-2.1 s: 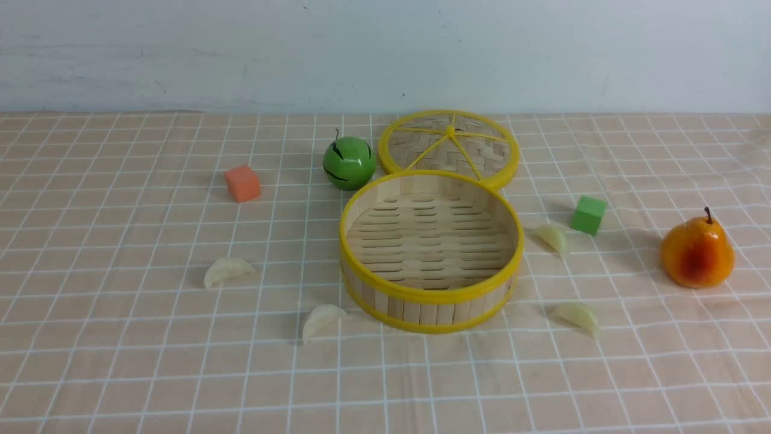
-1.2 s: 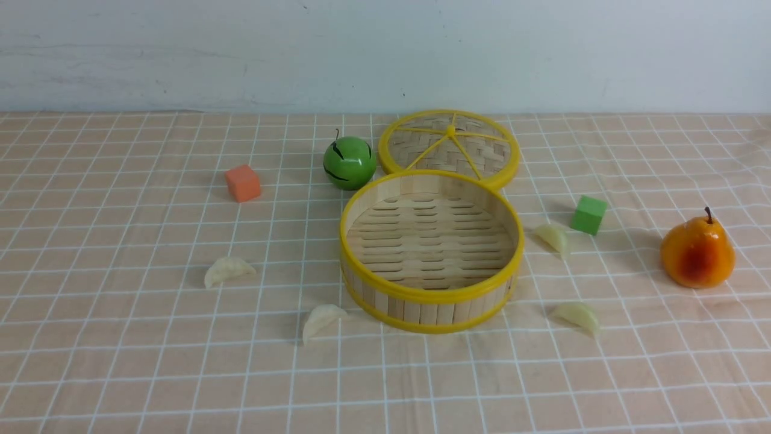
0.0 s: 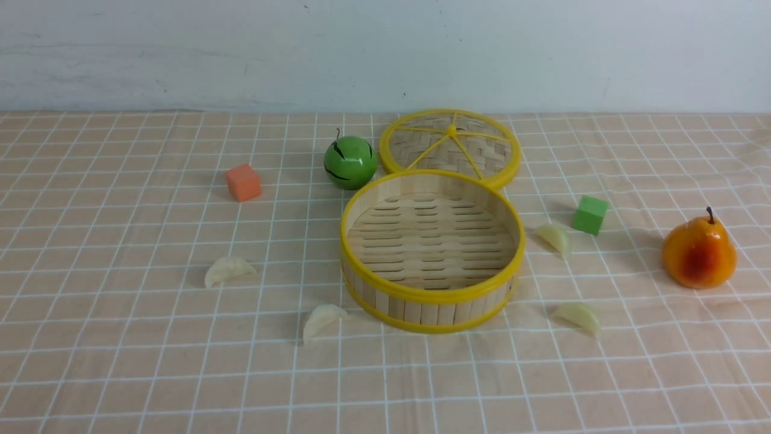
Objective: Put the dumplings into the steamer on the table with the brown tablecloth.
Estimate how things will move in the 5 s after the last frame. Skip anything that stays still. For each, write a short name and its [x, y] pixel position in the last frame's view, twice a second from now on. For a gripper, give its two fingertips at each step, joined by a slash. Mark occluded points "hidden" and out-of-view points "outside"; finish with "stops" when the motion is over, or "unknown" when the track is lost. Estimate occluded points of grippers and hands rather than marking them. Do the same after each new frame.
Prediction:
white dumpling: [229, 271] [229, 271] [229, 271] [229, 271] [240, 251] [254, 227] [387, 201] [384, 221] [384, 221] [384, 221] hidden
white dumpling: [323, 321] [323, 321] [323, 321] [323, 321] [323, 321] [323, 321] [323, 321] [323, 321] [322, 324] [338, 308] [389, 245]
robot's left gripper: outside outside [119, 278]/[119, 278] [202, 245]/[220, 243] [219, 261]/[250, 276] [264, 221]/[280, 220] [394, 199]/[410, 205] [332, 189]/[384, 198] [317, 302]/[354, 320] [317, 308]/[334, 315] [389, 230]/[405, 236]
robot's right gripper: outside outside [740, 303]/[741, 303] [670, 318]/[672, 318] [656, 325]/[658, 324] [645, 309]/[648, 308] [630, 317]/[633, 316] [629, 317]/[634, 316] [621, 325]/[626, 325] stops

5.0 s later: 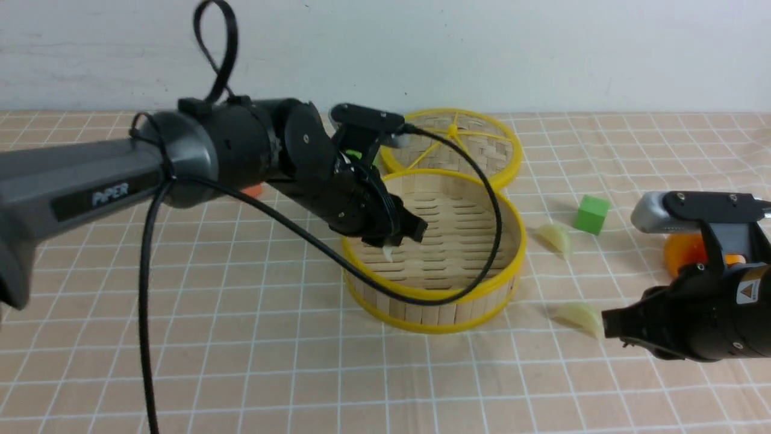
white dumpling: [389, 245] [392, 251] [395, 258] stops
pale green dumpling: [552, 237] [553, 240] [555, 242] [531, 237] [469, 219] [441, 216] [436, 222] stops
pale green dumpling: [577, 317] [577, 317] [577, 317] [577, 317] [577, 317] [577, 317] [568, 313] [524, 295] [480, 277] [445, 263] [445, 263]
robot's left gripper: [389, 230]/[405, 236] [367, 186]/[406, 200] [206, 211]/[206, 211] outside [32, 421]/[32, 421] [44, 406]/[44, 406] [48, 400]/[48, 400] [48, 402]/[48, 402] [50, 385]/[50, 385] stops
robot's right gripper: [619, 328]/[624, 328] [620, 332]/[627, 330] [563, 230]/[591, 223] [537, 239]/[559, 234] [486, 173]/[504, 166] [425, 208]/[457, 189] [567, 279]/[600, 257] [567, 329]/[581, 315] [446, 234]/[462, 223] [446, 196]/[485, 172] outside

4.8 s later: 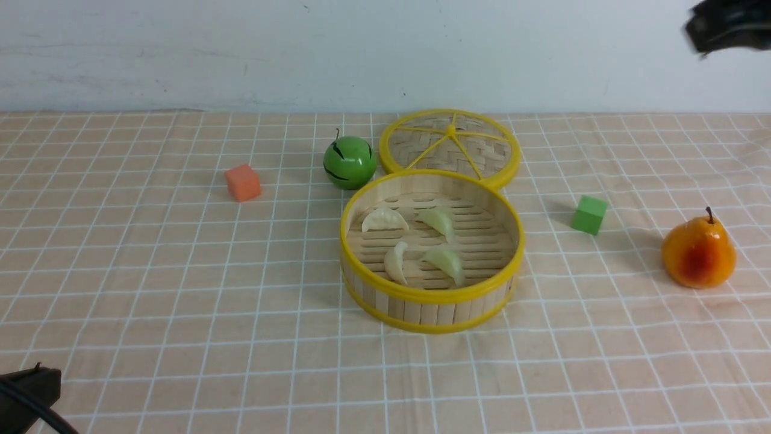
robot's left gripper: [48, 384]/[50, 384] [46, 383]/[51, 385] [45, 383]/[52, 385] [44, 383]/[53, 385] [44, 383]/[53, 385] [42, 382]/[54, 386] [26, 428]/[40, 432] outside outside stops
robot's right gripper: [710, 24]/[743, 11] outside outside outside outside outside outside stops

